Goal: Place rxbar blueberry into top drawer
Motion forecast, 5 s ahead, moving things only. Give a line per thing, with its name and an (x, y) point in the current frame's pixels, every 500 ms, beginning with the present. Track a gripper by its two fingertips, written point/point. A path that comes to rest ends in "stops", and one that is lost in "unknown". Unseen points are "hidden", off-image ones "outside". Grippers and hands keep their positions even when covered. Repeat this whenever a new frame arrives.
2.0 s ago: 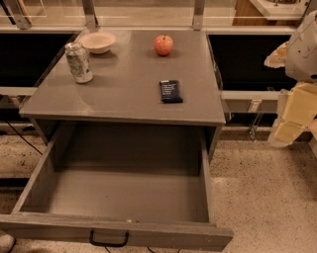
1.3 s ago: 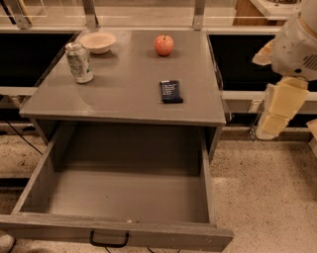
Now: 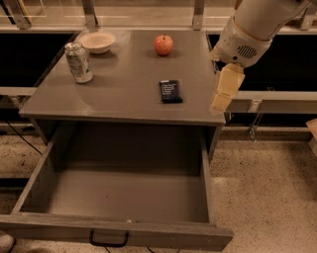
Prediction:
robot gripper: (215, 113)/(211, 57) (197, 106)/(188, 53) (180, 102)/(168, 50) (178, 105)/(167, 54) (175, 108)/(166, 63) (176, 108)/(168, 65) (178, 109)/(173, 71) (177, 111)/(171, 73) (175, 113)/(169, 76) (174, 115)/(167, 78) (172, 111)/(166, 82)

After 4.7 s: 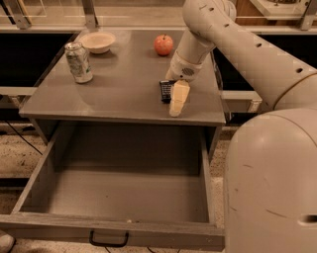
dark blue rxbar blueberry: (171, 91) (170, 95) (170, 98) (170, 99) (170, 98) (176, 98) (185, 90) (194, 78) (195, 76) (194, 78) (194, 84)
robot gripper: (174, 115)/(167, 78) (171, 109)/(165, 84) (170, 108)/(164, 88) (170, 108)/(164, 88) (169, 107)/(164, 88) (176, 100)/(171, 87) (184, 83)/(179, 76) (191, 65)/(186, 61) (193, 62)/(188, 58) (192, 65)/(187, 60) (192, 71)/(187, 66)

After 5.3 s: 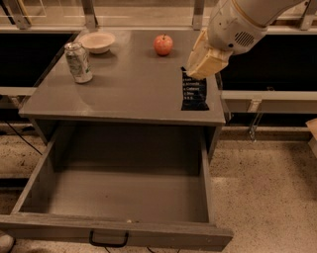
dark blue rxbar blueberry: (195, 89) (188, 108) (186, 115) (178, 136) (172, 148) (168, 156) (163, 165) (158, 173) (156, 174) (154, 178) (153, 184)
robot gripper: (192, 77)/(188, 71) (185, 96)/(181, 91) (183, 103)/(178, 97) (176, 125)/(171, 120) (171, 139)/(166, 133) (166, 147)/(161, 142) (162, 156)/(157, 151) (157, 164)/(153, 159) (155, 166)/(151, 161) (155, 170)/(150, 165) (153, 176)/(149, 171)

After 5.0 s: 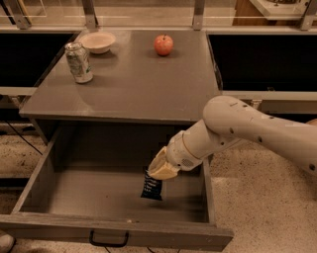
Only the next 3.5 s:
dark blue rxbar blueberry: (153, 184) (153, 192) (153, 193) (153, 195) (154, 199) (155, 202) stops
robot gripper: (153, 176)/(149, 171) (153, 184)/(148, 179) (152, 184)/(148, 179) (152, 185)/(148, 181) (154, 189)/(149, 184) (156, 191)/(151, 186) stops

